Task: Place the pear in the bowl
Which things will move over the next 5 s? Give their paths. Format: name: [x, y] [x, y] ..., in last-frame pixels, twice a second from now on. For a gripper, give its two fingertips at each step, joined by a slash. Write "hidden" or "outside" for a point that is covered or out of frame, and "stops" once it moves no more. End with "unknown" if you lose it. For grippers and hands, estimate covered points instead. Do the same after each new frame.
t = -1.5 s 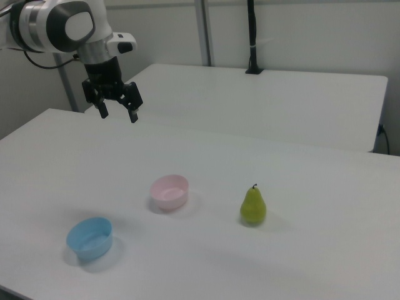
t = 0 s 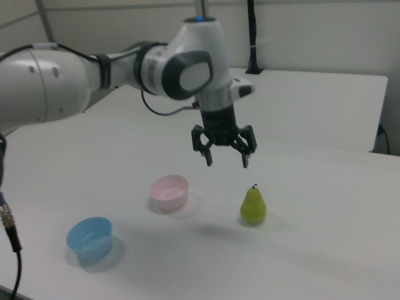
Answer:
green pear: [253, 207] [253, 207] [253, 206] [240, 190] [224, 169] [205, 147] [163, 126] [146, 129] [148, 144] [161, 163] [168, 174]
gripper: [245, 165]/[211, 164] [261, 191]/[230, 190] [262, 202]/[242, 202] [263, 202]/[245, 202] [253, 182]/[234, 182] [215, 143]/[196, 143] [171, 118]/[153, 117] [148, 124]/[131, 123] [155, 141]/[138, 139] [169, 162]/[154, 161] [178, 180]/[163, 178]

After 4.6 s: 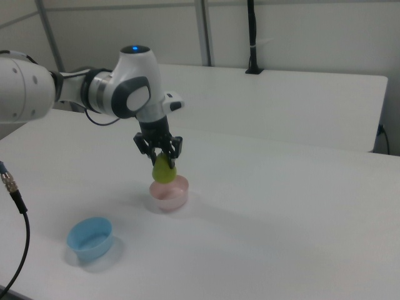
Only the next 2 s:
green pear: [164, 168] [169, 177] [174, 185] stops
gripper: [173, 168]/[157, 166] [179, 183]/[164, 181] [187, 183]/[162, 179] [179, 159]/[151, 156] [152, 123]/[124, 118]

